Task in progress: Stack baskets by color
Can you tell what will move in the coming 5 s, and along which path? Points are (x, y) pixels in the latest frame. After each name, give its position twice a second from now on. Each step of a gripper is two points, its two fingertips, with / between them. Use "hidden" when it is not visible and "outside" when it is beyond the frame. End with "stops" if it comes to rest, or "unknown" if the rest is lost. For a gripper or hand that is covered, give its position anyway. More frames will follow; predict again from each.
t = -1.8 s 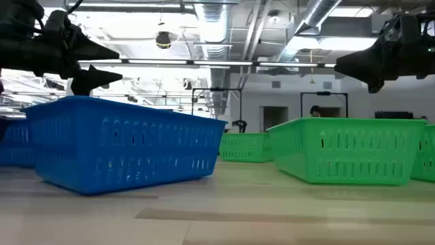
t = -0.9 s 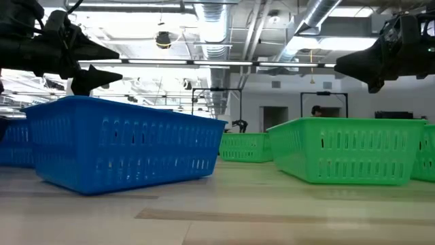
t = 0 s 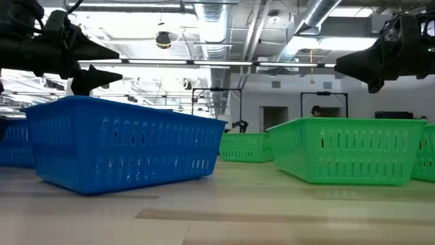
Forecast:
green plastic basket: (428, 153) (428, 153) (428, 153) (428, 153) (428, 153) (428, 153) (383, 127) (338, 102) (294, 76) (268, 102) (248, 124)
robot's left gripper: (122, 76)/(119, 59) (122, 79)/(121, 57) (121, 81)/(123, 55) (117, 21)/outside (123, 11)/outside (137, 20)/outside (137, 20)/outside (137, 21)/outside (137, 24)/outside (136, 26)/(138, 0) (135, 28)/(138, 2)
robot's right gripper: (335, 66)/(333, 72) (335, 66)/(333, 72) (334, 50)/(333, 63) (328, 17)/(328, 37) (360, 70)/(376, 73) (421, 104)/outside outside outside (302, 70)/(303, 70) (269, 101)/(269, 102) (270, 121)/(271, 121)

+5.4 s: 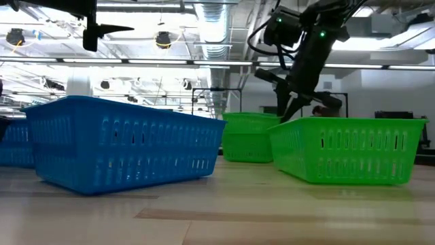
green plastic basket: (251, 129) (253, 138) (254, 143) stops
black plastic basket: hidden hidden hidden hidden hidden hidden hidden hidden hidden (250, 102) (195, 87)
robot's left gripper: (135, 29)/(138, 4) (134, 29)/(138, 4) (134, 30)/(137, 6) (133, 32)/(137, 7) (133, 31)/(137, 7) (135, 29)/(138, 3) (135, 28)/(138, 2) (135, 28)/(138, 2) (135, 28)/(138, 2) (135, 28)/(138, 2) (130, 7)/outside
robot's right gripper: (276, 125)/(279, 127) (275, 126)/(282, 129) (277, 114)/(292, 120) (304, 123)/(318, 125) (329, 127)/(347, 126) (329, 134)/(347, 136) (330, 145)/(346, 148) (337, 147)/(338, 147) (317, 130)/(317, 130) (270, 90)/(270, 90) (212, 87)/(212, 87)

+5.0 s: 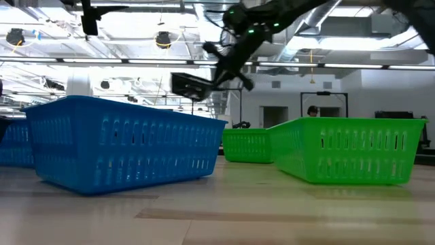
black plastic basket: (192, 86) (141, 92) (126, 103) (127, 110) (127, 111) (124, 111) (122, 113) (123, 114) hidden hidden hidden
robot's right gripper: (208, 88)/(208, 88) (163, 93)/(164, 93) (150, 106)/(150, 107) (156, 115)/(157, 115) (155, 113)/(156, 115) (150, 108)/(151, 110) (144, 120)/(146, 122) (148, 120)/(149, 121) (153, 122)/(155, 123) (152, 121)/(158, 126) (157, 104)/(167, 111)

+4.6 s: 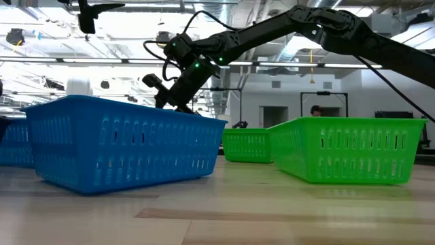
blue plastic basket: (122, 145) (122, 145) (122, 145) (122, 145) (122, 145) (122, 145) (126, 145) (121, 144) (160, 92) (206, 66) (225, 49)
robot's left gripper: (126, 5)/outside (126, 5)/outside (126, 28)/(129, 1) (125, 34)/(127, 6) (122, 32)/(124, 4) (120, 35)/(123, 7) (120, 35)/(123, 8) (120, 35)/(123, 8) (122, 31)/(124, 4) stops
robot's right gripper: (152, 121)/(158, 126) (163, 96)/(173, 103) (232, 63)/(242, 66) (185, 47)/(190, 56) (132, 80)/(131, 85) (118, 100)/(115, 104) (130, 140)/(123, 139) (136, 142)/(136, 142) (185, 74)/(185, 74) (230, 69)/(230, 69) (224, 62)/(225, 62)

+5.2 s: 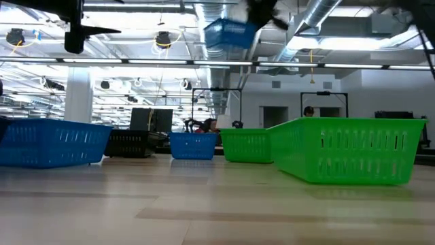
blue plastic basket: (230, 34) (227, 70) (198, 93) (196, 119) (198, 120) (197, 127) (197, 134) (197, 142) stops
robot's left gripper: (122, 32)/(125, 6) (119, 37)/(124, 12) (119, 38)/(124, 14) (119, 37)/(124, 13) (119, 37)/(124, 13) (119, 37)/(124, 13) (119, 37)/(124, 13) (119, 38)/(124, 14) (119, 40)/(125, 15) (117, 47)/(124, 23) (116, 48)/(123, 25)
robot's right gripper: (245, 41)/(245, 41) (250, 74)/(250, 74) (212, 104)/(212, 104) (213, 123)/(213, 124) (213, 126)/(214, 126) (212, 124)/(216, 127) (208, 123)/(217, 129) (210, 91)/(224, 102) (291, 70)/(317, 77) (343, 114)/(378, 112) (356, 156)/(389, 153)

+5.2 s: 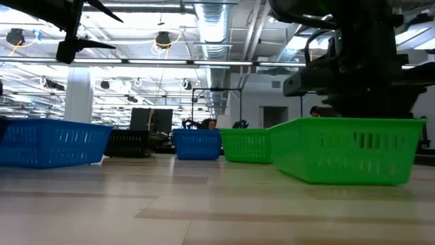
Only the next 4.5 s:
green plastic basket: (347, 150) (303, 78) (253, 88) (250, 110) (250, 115) (252, 120) (252, 130) (252, 140) stops
robot's right gripper: (368, 154)/(383, 153) (328, 87)/(328, 87) (269, 98)/(269, 99) (270, 124)/(270, 124) (271, 123)/(273, 124) (272, 124)/(277, 126) (272, 125)/(278, 128) (261, 114)/(278, 122) (252, 102)/(267, 110) (255, 138)/(266, 143)

